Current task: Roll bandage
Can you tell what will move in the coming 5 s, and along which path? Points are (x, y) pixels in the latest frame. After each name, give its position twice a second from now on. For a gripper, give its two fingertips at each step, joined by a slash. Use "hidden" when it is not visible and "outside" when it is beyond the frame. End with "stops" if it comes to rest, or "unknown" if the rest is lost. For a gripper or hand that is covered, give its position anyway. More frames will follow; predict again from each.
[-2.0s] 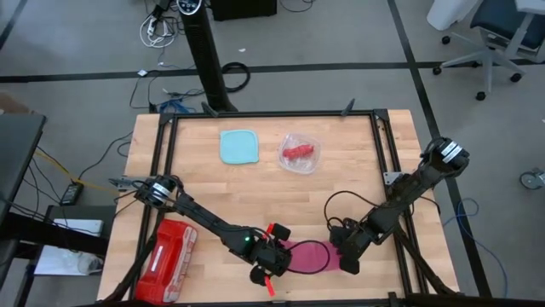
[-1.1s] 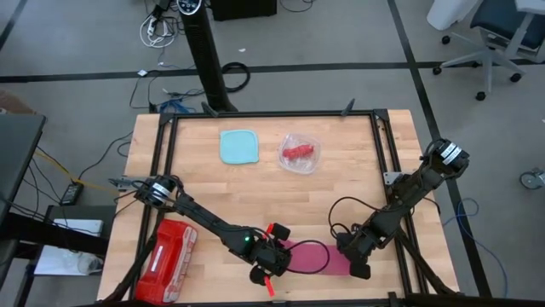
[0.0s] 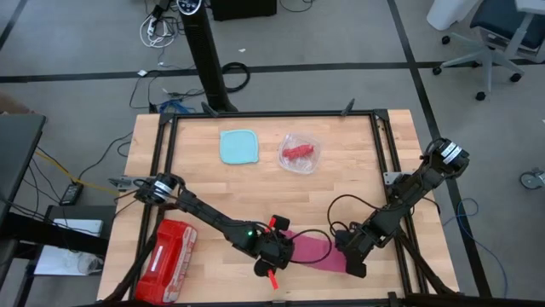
robot's left gripper: (287, 242)/(285, 247) (286, 237)/(285, 241) (289, 239)/(287, 243) (297, 244)/(295, 248) (286, 240)/(284, 244) (291, 243)/(289, 248) (298, 246)/(296, 251) (288, 243)/(286, 248) (293, 243)/(291, 247) (303, 251)/(301, 255) (307, 257)/(305, 261)
robot's right gripper: (347, 259)/(347, 258) (347, 255)/(347, 254) (332, 248)/(332, 248) (331, 252)/(331, 252) (332, 251)/(332, 251) (332, 250)/(332, 250) (324, 243)/(324, 243) (321, 245)/(321, 244) (339, 253)/(339, 252) (341, 248)/(341, 248) (337, 247)/(337, 247)

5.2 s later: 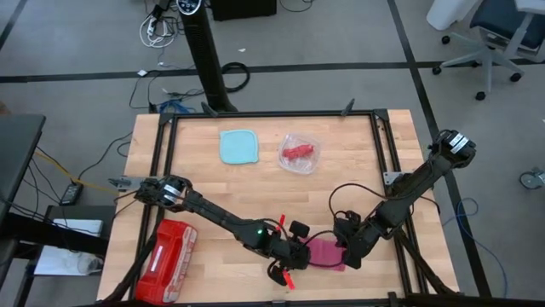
robot's left gripper: (305, 254)/(303, 259) (291, 246)/(289, 250) (301, 252)/(299, 257) (313, 259)/(312, 263) (312, 252)/(309, 257) (309, 250)/(307, 255) (320, 250)/(319, 254) (319, 253)/(318, 258) (314, 253)/(312, 257) (313, 254)/(312, 259) (312, 263)/(311, 268)
robot's right gripper: (337, 247)/(337, 246) (344, 254)/(344, 254) (343, 254)/(343, 254) (337, 256)/(337, 255) (337, 256)/(337, 256) (338, 256)/(338, 256) (337, 257)/(337, 256) (341, 258)/(341, 257) (340, 253)/(340, 253) (341, 256)/(340, 253) (342, 259)/(341, 255)

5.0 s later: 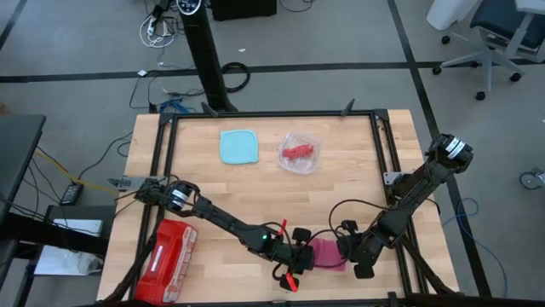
robot's left gripper: (312, 263)/(311, 268) (312, 263)/(311, 268) (307, 260)/(306, 265) (300, 257)/(298, 261) (303, 250)/(301, 254) (309, 255)/(307, 259) (307, 251)/(305, 255) (306, 254)/(304, 258) (310, 254)/(308, 258) (319, 284)/(315, 289) (327, 298)/(324, 303)

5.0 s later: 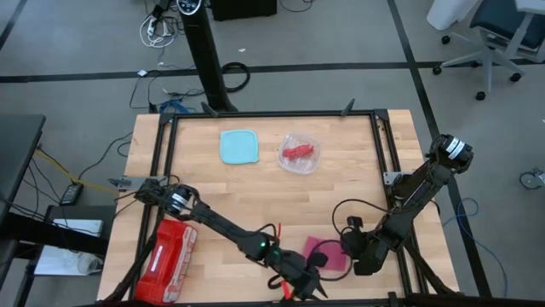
robot's left gripper: (327, 298)/(324, 303) (313, 262)/(311, 267) (310, 249)/(309, 254) (313, 252)/(311, 257) (316, 254)/(314, 259) (313, 257)/(311, 262) (316, 257)/(314, 262) (310, 255)/(308, 259) (306, 258)/(304, 263) (312, 256)/(309, 261) (323, 258)/(321, 263)

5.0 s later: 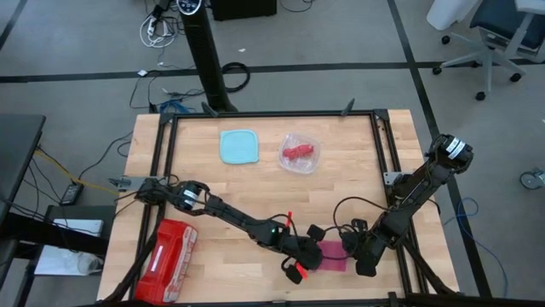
robot's left gripper: (323, 258)/(321, 263) (326, 257)/(324, 262) (317, 259)/(315, 264) (324, 263)/(322, 267) (335, 267)/(334, 272) (321, 257)/(320, 262) (330, 259)/(329, 264) (342, 264)/(341, 269) (336, 261)/(335, 266) (333, 259)/(333, 264) (338, 255)/(338, 260)

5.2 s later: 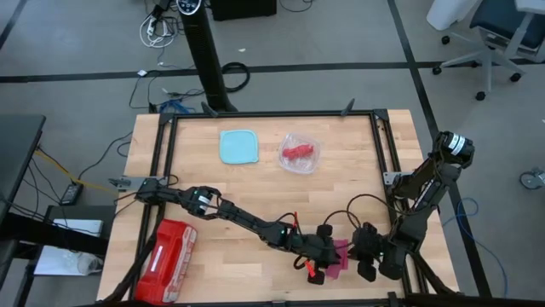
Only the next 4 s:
pink bandage: (336, 259) (339, 261) (343, 263) (347, 265) stops
robot's left gripper: (341, 260)/(341, 265) (333, 262)/(331, 267) (314, 258)/(313, 263) (313, 257)/(311, 262) (317, 273)/(315, 277) (328, 304)/outside (330, 305)/outside (325, 274)/(324, 277) (303, 199)/(303, 202)
robot's right gripper: (348, 259)/(348, 255) (334, 253)/(334, 249) (337, 260)/(337, 256) (359, 263)/(359, 259) (358, 262)/(359, 259) (352, 245)/(352, 243) (339, 229)/(340, 226) (331, 219)/(332, 217) (321, 203)/(322, 200)

